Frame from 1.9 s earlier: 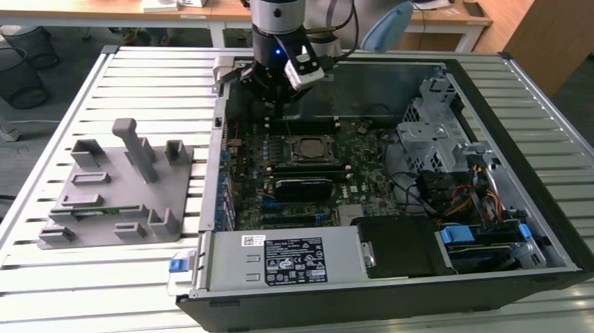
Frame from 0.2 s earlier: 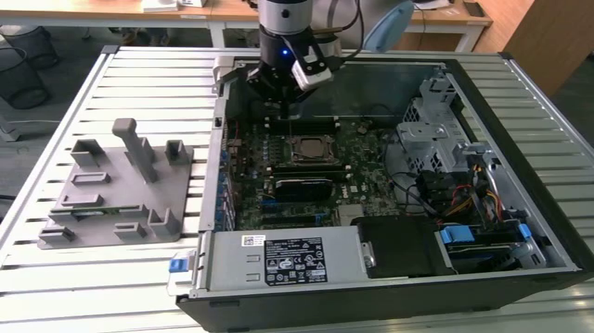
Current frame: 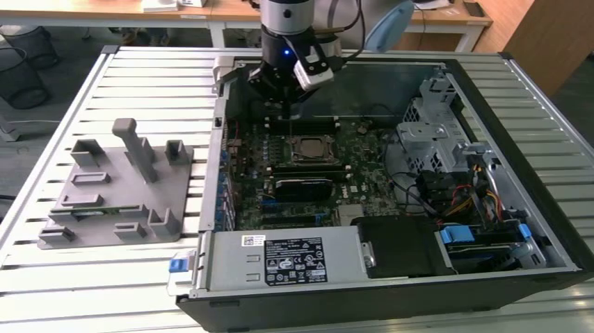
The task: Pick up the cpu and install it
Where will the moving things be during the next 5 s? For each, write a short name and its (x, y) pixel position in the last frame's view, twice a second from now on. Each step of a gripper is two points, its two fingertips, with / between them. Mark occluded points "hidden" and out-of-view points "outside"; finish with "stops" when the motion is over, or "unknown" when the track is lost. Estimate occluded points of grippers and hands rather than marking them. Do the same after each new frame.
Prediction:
metal CPU socket lever: (291, 126) (295, 125) (301, 127) (307, 130) stops
gripper: (287, 122)/(286, 122) (290, 122)/(290, 122) (293, 122)/(293, 122) (294, 120)/(293, 120) (294, 120)/(294, 120) (295, 122)/(294, 122) (297, 124)/(296, 124) (300, 124)/(300, 124) (302, 126)/(301, 126) stops

